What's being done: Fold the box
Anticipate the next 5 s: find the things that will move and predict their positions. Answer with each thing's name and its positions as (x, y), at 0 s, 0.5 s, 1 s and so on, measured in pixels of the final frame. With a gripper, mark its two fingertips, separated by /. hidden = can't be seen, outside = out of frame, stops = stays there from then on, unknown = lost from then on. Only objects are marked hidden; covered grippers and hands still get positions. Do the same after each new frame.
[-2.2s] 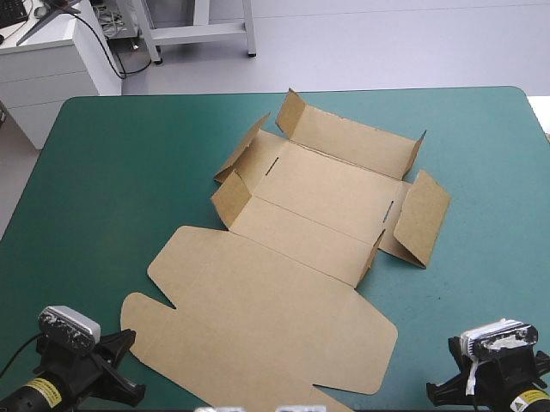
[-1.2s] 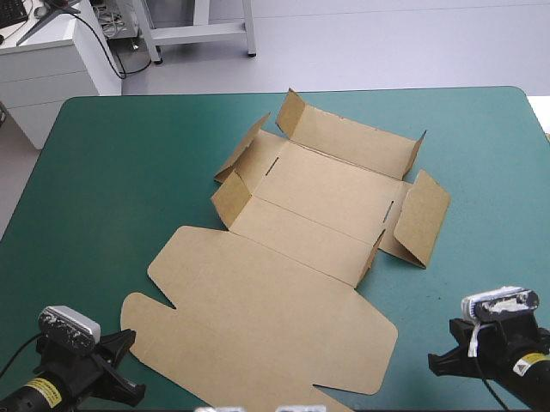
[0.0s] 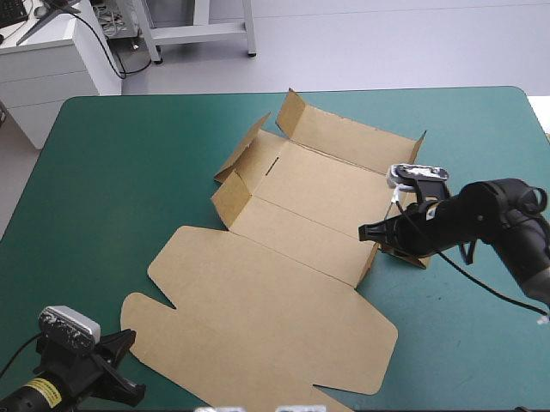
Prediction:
brown cardboard box: (287, 262) (287, 262) (287, 262) (287, 262) (306, 253) (330, 243) (298, 261) (269, 283) (271, 292) stops
right gripper: (382, 248)/(387, 240) (373, 248)/(394, 249) (360, 256)/(386, 265) (361, 258)/(374, 263) (372, 228)/(375, 227) (375, 187)/(377, 184) (320, 186)/(321, 183) (268, 197)/(268, 194) (264, 205)/(266, 195) (337, 181)/(341, 167) (444, 155)/(450, 139)

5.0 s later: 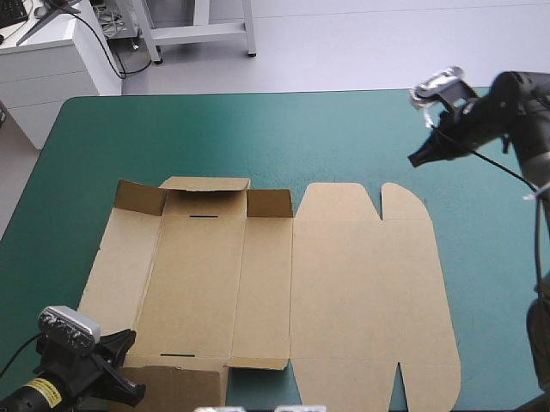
brown cardboard box: (272, 293) (272, 293) (272, 293) (272, 293) (272, 293) (272, 293) (272, 293) (272, 293) (272, 293) (268, 288) (269, 272)
left gripper: (130, 332)/(134, 336) (131, 332)/(136, 337) (143, 309)/(147, 313) (125, 271)/(127, 279) (85, 240)/(87, 252) (62, 227)/(62, 241) (103, 279)/(95, 284) (119, 291)/(112, 295) (129, 297)/(126, 300) (128, 283)/(125, 286) (132, 242)/(129, 243)
right gripper: (439, 148)/(445, 131) (509, 242)/(512, 235) (494, 290)/(497, 285) (483, 301)/(486, 296) (472, 301)/(475, 297) (464, 301)/(466, 297) stops

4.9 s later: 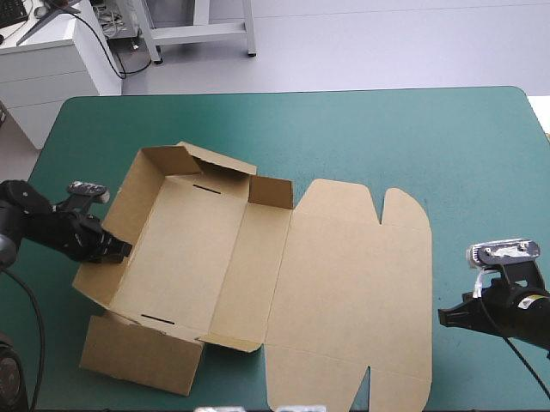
brown cardboard box: (260, 281) (286, 266) (304, 265) (319, 263) (322, 262) (324, 264) (329, 265) (331, 267) (331, 267) (330, 267) (326, 269)
left gripper: (121, 257)/(118, 258) (176, 215)/(173, 217) (233, 189)/(232, 192) (278, 169)/(278, 173) (287, 158)/(287, 162) (291, 159)/(291, 163) (297, 161)/(297, 165) (299, 165)/(299, 169) stops
right gripper: (463, 299)/(466, 294) (463, 298)/(466, 294) (464, 297)/(466, 293) (464, 296)/(467, 292) (465, 291)/(467, 287) (459, 285)/(461, 281) (429, 247)/(431, 239) (467, 156)/(472, 123) (450, 148)/(453, 121) (434, 161)/(443, 148) (440, 177)/(447, 157)

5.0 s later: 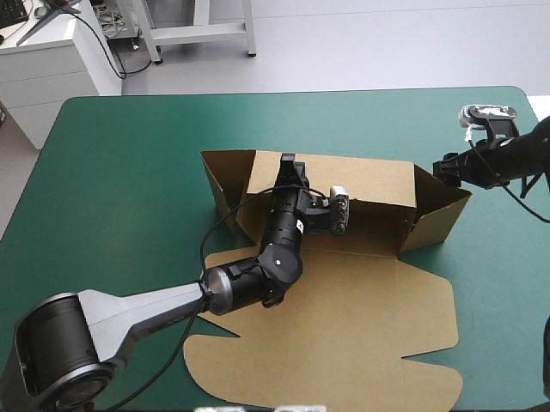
right gripper: (441, 178)/(447, 157) (443, 181)/(449, 159) (446, 185)/(451, 161) (445, 197)/(449, 173) (429, 236)/(431, 215) (402, 250)/(400, 239) (387, 229)/(387, 219) (389, 218)/(391, 211) (387, 219)/(392, 212) (393, 215)/(401, 208) (399, 210)/(405, 205)

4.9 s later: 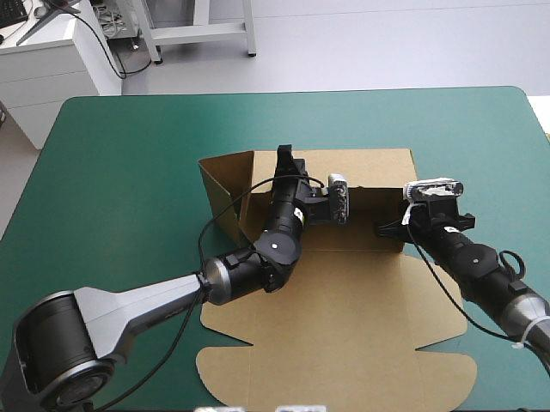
brown cardboard box: (327, 269) (327, 267) (319, 262) (324, 257) (332, 259) (334, 263) (335, 268) (331, 245) (330, 240) (333, 242) (337, 245)
left gripper: (298, 161)/(299, 166) (298, 160)/(300, 172) (304, 163)/(305, 182) (307, 166)/(310, 178) (268, 170)/(271, 176) (202, 176)/(203, 182) (136, 183)/(136, 188) (140, 187)/(140, 192) (117, 190)/(116, 195) (112, 192)/(112, 197) (114, 194)/(114, 200)
right gripper: (399, 211)/(406, 205) (399, 207)/(405, 203) (385, 192)/(390, 189) (387, 180)/(392, 177) (395, 179)/(400, 176) (394, 179)/(399, 177) (393, 179)/(399, 178) (382, 160)/(391, 159) (395, 137)/(409, 138) (395, 146)/(407, 145) (390, 161)/(399, 159)

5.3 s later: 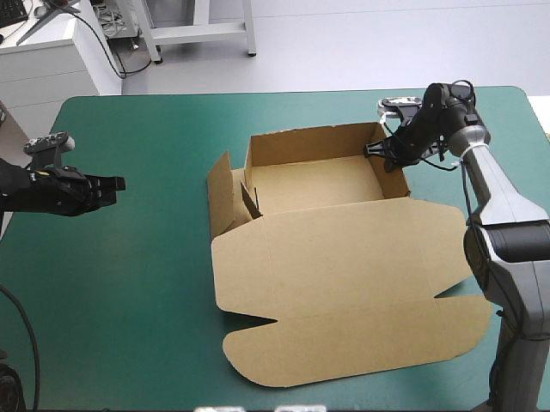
brown cardboard box: (339, 246) (328, 222) (310, 217) (295, 228) (279, 242) (260, 253) (252, 261) (255, 272) (255, 272) (256, 271) (272, 278)
left gripper: (115, 196)/(115, 201) (138, 188)/(138, 194) (148, 180)/(148, 186) (157, 175)/(157, 180) (166, 172)/(166, 178) (166, 172)/(166, 178) (164, 190)/(164, 196) (169, 217)/(169, 223) (168, 216)/(159, 222) (172, 208)/(158, 212) (202, 207)/(193, 208)
right gripper: (387, 170)/(394, 167) (397, 141)/(403, 139) (392, 128)/(398, 125) (371, 140)/(377, 137) (340, 154)/(346, 153) (312, 162)/(318, 161) (299, 169)/(305, 168) (291, 179)/(297, 177) (298, 181)/(304, 180) (315, 186)/(321, 185) (340, 201)/(346, 200)

